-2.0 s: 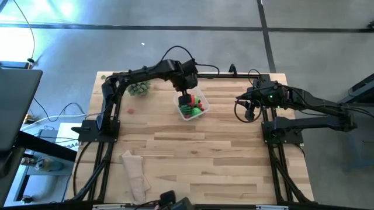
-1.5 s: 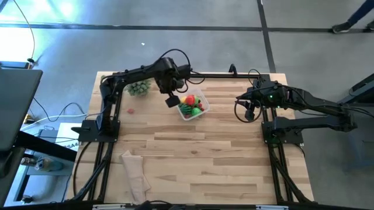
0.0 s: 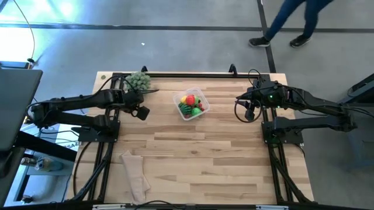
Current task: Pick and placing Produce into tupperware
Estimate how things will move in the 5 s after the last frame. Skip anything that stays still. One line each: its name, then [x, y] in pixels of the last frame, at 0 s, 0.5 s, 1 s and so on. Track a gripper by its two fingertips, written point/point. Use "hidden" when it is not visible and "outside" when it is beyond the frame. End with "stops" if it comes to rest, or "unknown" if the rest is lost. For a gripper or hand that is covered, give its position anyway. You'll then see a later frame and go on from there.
robot's left gripper: [135, 105]/[145, 111] [136, 104]/[147, 111] [137, 103]/[147, 111] [129, 105]/[140, 110] [127, 110]/[139, 112] [126, 111]/[139, 111] [126, 112]/[138, 109] [124, 112]/[136, 108] [125, 112]/[137, 109] [126, 111]/[136, 108] [129, 111]/[134, 109]

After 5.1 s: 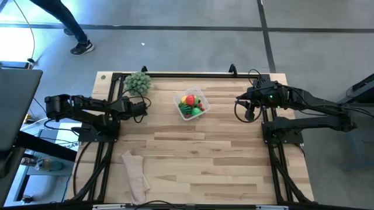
small red strawberry: hidden hidden hidden hidden [161, 115] [169, 112] [182, 103] hidden hidden hidden hidden
robot's left gripper: [130, 111]/[134, 110] [130, 111]/[134, 110] [135, 109]/[139, 109] [154, 106]/[157, 108] [163, 113]/[165, 116] [173, 109]/[174, 113] [185, 94]/[185, 99] [191, 101]/[192, 105] [184, 96]/[185, 100] stops

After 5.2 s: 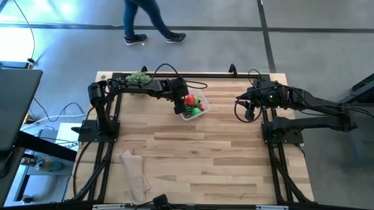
robot's left gripper: [183, 97]/[184, 101] [183, 97]/[184, 102] [181, 96]/[183, 103] [183, 99]/[185, 105] [178, 104]/[178, 107] [175, 105]/[175, 105] [168, 109]/[168, 109] [157, 107]/[157, 107] [150, 110]/[150, 110] [143, 110]/[143, 110] [143, 110]/[143, 110]

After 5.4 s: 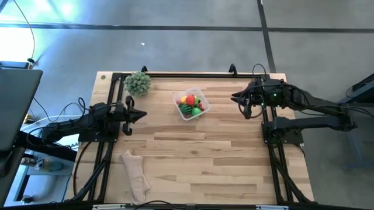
robot's right gripper: [231, 98]/[232, 95] [242, 90]/[242, 88] [256, 87]/[257, 87] [245, 96]/[245, 96] [237, 104]/[237, 104] [233, 109]/[233, 109] stops

